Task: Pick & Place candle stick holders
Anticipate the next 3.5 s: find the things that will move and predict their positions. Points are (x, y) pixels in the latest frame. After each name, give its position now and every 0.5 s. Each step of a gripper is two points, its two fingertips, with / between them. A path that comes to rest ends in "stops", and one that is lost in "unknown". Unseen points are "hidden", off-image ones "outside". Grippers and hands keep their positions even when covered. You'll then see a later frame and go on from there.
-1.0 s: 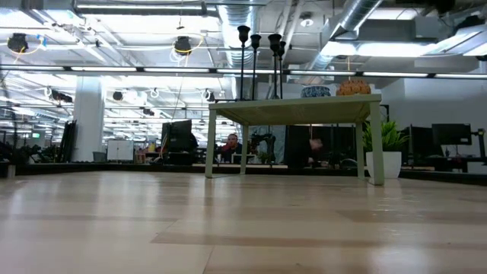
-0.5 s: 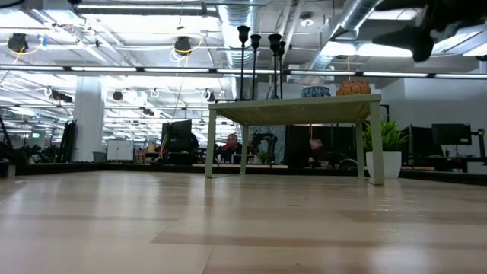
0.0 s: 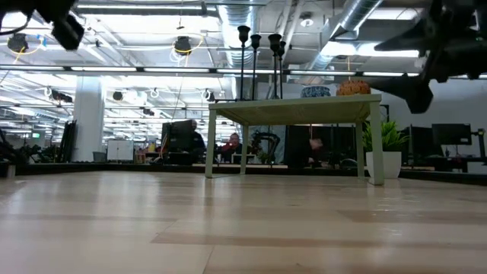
left gripper: outside (91, 35)/(62, 14) (88, 35)/(61, 15) (82, 35)/(60, 15) (76, 34)/(58, 15) stops
right gripper: (368, 84)/(374, 48) (370, 87)/(379, 54) stops

